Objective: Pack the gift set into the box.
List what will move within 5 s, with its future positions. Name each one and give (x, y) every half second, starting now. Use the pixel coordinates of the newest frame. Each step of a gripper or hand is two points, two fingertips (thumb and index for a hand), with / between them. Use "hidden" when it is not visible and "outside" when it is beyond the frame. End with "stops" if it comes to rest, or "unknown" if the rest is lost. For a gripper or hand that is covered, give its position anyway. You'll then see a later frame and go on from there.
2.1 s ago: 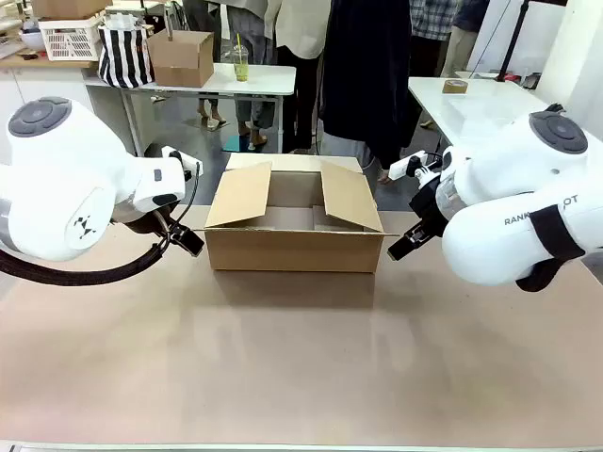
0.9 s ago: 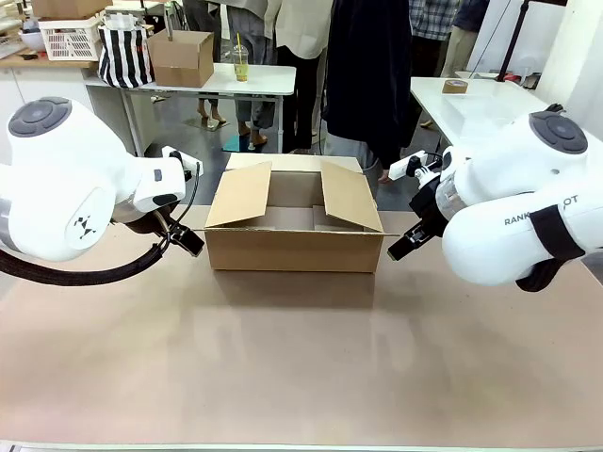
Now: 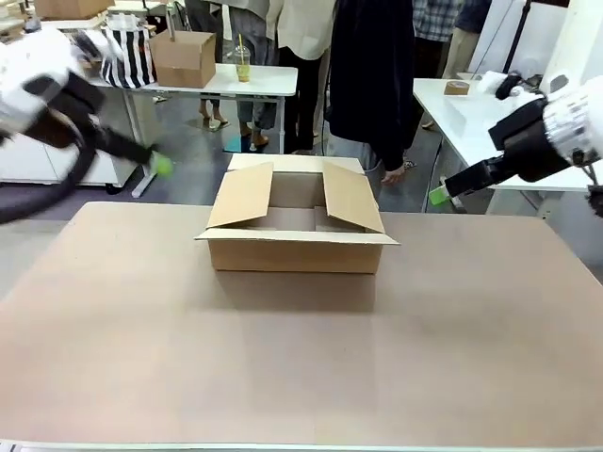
hand on the left: (382, 181)/(390, 183) (381, 180)/(389, 182) (382, 180)/(390, 182) outside outside outside outside outside outside outside (489, 102)/(489, 115)
robot's left gripper: (168, 183)/(140, 166) (168, 162)/(141, 154) (135, 93)/(149, 138) (132, 89)/(146, 141) (151, 100)/(156, 148) (254, 122)/(218, 147) (270, 138)/(227, 148) (270, 138)/(227, 148) (267, 148)/(224, 152) (267, 164)/(223, 161) (267, 164)/(223, 161)
robot's right gripper: (458, 194)/(428, 201) (450, 202)/(421, 207) (482, 162)/(493, 122) (477, 170)/(487, 130) (485, 167)/(493, 127) stops

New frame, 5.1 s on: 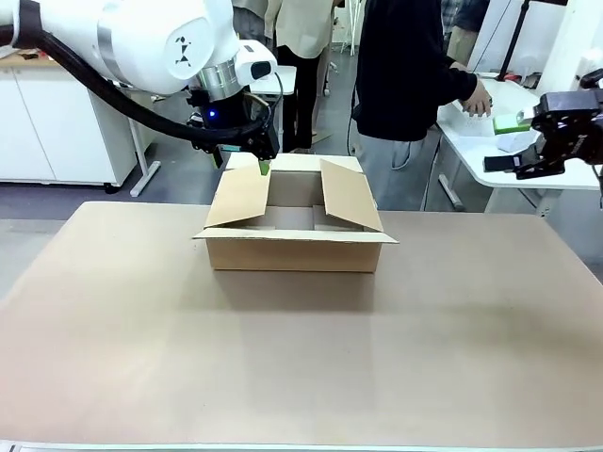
grey CAMPUS pencil case: (519, 141) (519, 141) (519, 141) (519, 141) (518, 141) (485, 121) (464, 108) stops
white digital clock: hidden hidden hidden hidden hidden hidden (473, 57) (483, 74) (490, 85) (498, 96) (491, 105)
hand on the left: (489, 102)/(489, 115) (479, 110)/(478, 121) (477, 112)/(481, 121) (501, 123)/(501, 132) (525, 134)/(521, 143) (492, 80)/(496, 83) (477, 56)/(485, 58) (486, 75)/(494, 82) (492, 83)/(499, 91) (498, 91)/(504, 100) (505, 96)/(515, 97)
hand on the right: (462, 69)/(469, 73) (464, 77)/(472, 82) (464, 84)/(470, 89) outside outside outside (459, 52)/(469, 51) (467, 62)/(477, 62) outside outside outside
robot's left gripper: (266, 165)/(223, 162) (278, 207)/(239, 190) (302, 197)/(266, 180) (286, 199)/(250, 179) (257, 196)/(223, 171) (244, 175)/(208, 150) (217, 170)/(176, 151) (194, 180)/(149, 177) (192, 192)/(152, 205) stops
robot's right gripper: (484, 166)/(493, 126) (483, 166)/(492, 126) (483, 167)/(491, 127) (483, 167)/(492, 127) (483, 167)/(492, 127) (483, 167)/(492, 127) (483, 167)/(492, 127) (483, 167)/(492, 127) (484, 167)/(493, 127) (483, 163)/(490, 124) (372, 133)/(344, 114)

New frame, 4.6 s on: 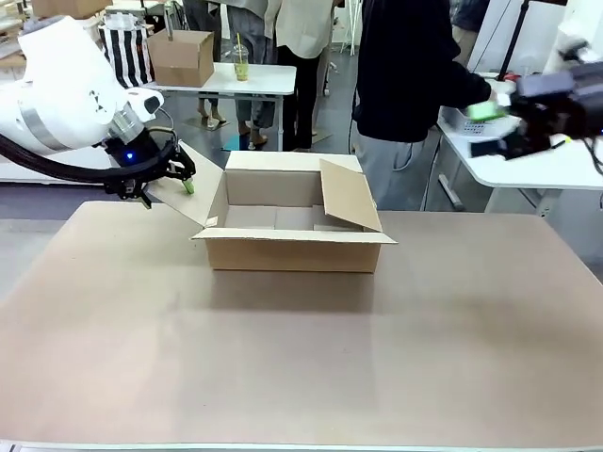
white digital clock: (499, 98) (489, 106) (484, 111) (484, 111) (484, 111) hidden hidden hidden (484, 109) hidden hidden
black and yellow highlighter: (561, 144) (561, 144) (561, 144) (561, 144) (561, 144) (561, 144) (560, 143) (530, 121) (500, 105) (494, 121) (488, 131)
white marker with black cap: hidden hidden (529, 126) (515, 115) (496, 98) hidden hidden hidden hidden hidden hidden
hand on the left: (499, 92)/(505, 102) (506, 97)/(518, 96) (516, 106)/(526, 106) (512, 108)/(517, 114) (505, 102)/(514, 104) (530, 113)/(539, 117) (546, 130)/(554, 135) (518, 120)/(526, 123) (488, 99)/(497, 101) outside outside
robot's right gripper: (474, 155)/(476, 118) (368, 134)/(339, 117) (368, 134)/(339, 117) (365, 138)/(333, 127) (364, 153)/(324, 145) (344, 195)/(302, 203) (359, 198)/(321, 212) (389, 176)/(349, 189) (434, 154)/(390, 164) (442, 188)/(398, 184) (442, 201)/(400, 191)

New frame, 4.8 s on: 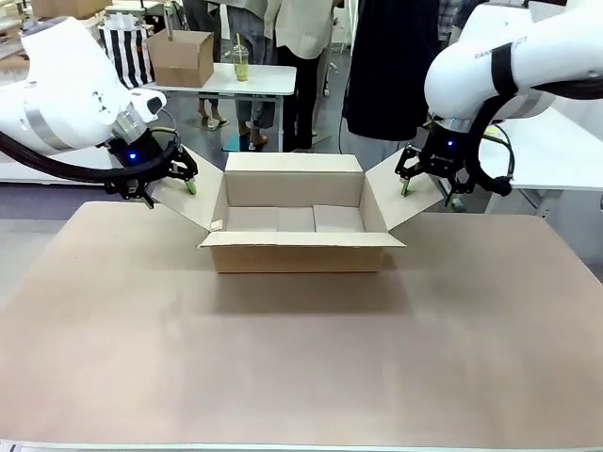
white plastic gift basket: hidden hidden (477, 122) hidden hidden hidden (383, 117) (325, 122) (297, 152) (296, 201) (297, 206)
grey CAMPUS pencil case: hidden hidden hidden hidden hidden hidden (385, 106) (328, 109) (308, 138) (306, 189) (307, 196)
white digital clock: hidden hidden hidden hidden hidden hidden (396, 127) (349, 131) (327, 164) (327, 215) (327, 222)
black and yellow highlighter: (490, 131) (486, 130) (481, 129) hidden hidden hidden (362, 129) (283, 130) (242, 154) (241, 207) (243, 213)
white marker with black cap: hidden hidden hidden hidden hidden hidden hidden hidden (246, 150) (246, 204) (247, 211)
hand on the left: outside outside outside outside outside outside (359, 108)/(356, 123) (273, 104)/(271, 115) (237, 127)/(226, 138) (235, 178)/(224, 189) (241, 167)/(229, 177)
hand on the right: outside outside outside outside outside outside outside (369, 108)/(377, 115) (358, 136)/(368, 144) (356, 180)/(368, 188) (358, 173)/(368, 180)

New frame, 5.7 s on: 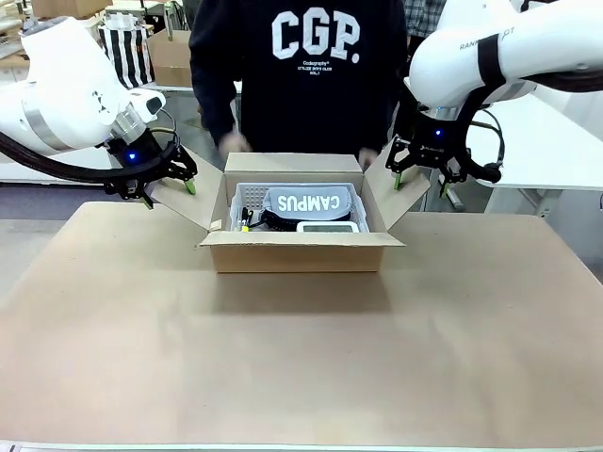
hand on the left: (250, 151)/(236, 160) outside outside outside outside outside outside outside (220, 184)/(213, 201) (227, 178)/(219, 193) (236, 172)/(227, 183)
hand on the right: (361, 162)/(368, 168) outside outside outside outside outside (379, 197)/(383, 208) (382, 197)/(387, 209) (385, 198)/(391, 209) (376, 188)/(383, 199) (364, 176)/(371, 187)
robot's left gripper: (193, 193)/(153, 205) (193, 193)/(153, 205) (193, 193)/(153, 205) (205, 179)/(169, 197) (205, 179)/(169, 197) (208, 174)/(173, 195) (214, 167)/(180, 187) (149, 88)/(156, 128) (99, 113)/(126, 159) (107, 101)/(132, 146) (107, 102)/(132, 147)
robot's right gripper: (441, 197)/(398, 188) (441, 197)/(398, 188) (441, 197)/(398, 188) (428, 175)/(390, 157) (488, 146)/(484, 95) (495, 155)/(502, 99) stops

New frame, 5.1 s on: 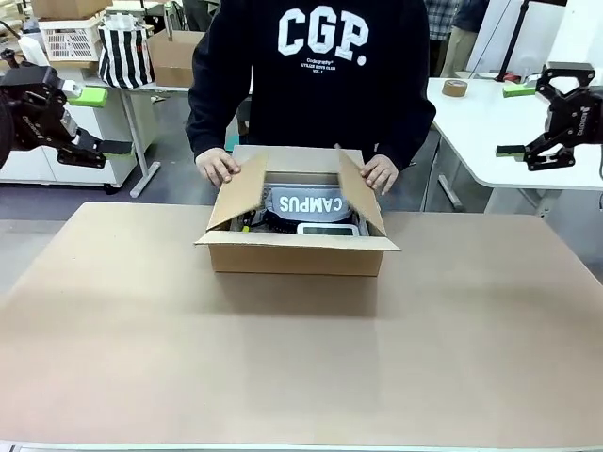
brown cardboard box: (297, 218) (297, 221) (297, 224) (297, 224) (297, 224) (297, 224) (306, 229) (318, 235) (310, 256) (304, 268) (304, 268)
hand on the left: (238, 170)/(229, 181) (241, 173)/(223, 186) (243, 176)/(218, 191) (253, 209)/(204, 227) (233, 202)/(210, 226) (261, 202)/(245, 223) (279, 190)/(264, 207) (290, 175)/(277, 187) (282, 191)/(263, 201) (277, 201)/(254, 209) (277, 201)/(254, 209)
hand on the right: (362, 173)/(368, 185) (357, 176)/(372, 189) (352, 178)/(375, 194) (326, 174)/(350, 193) (319, 174)/(345, 192) (319, 173)/(343, 193) (326, 179)/(341, 195) (334, 186)/(339, 198) (324, 197)/(340, 208) (318, 203)/(341, 215) (318, 203)/(341, 215)

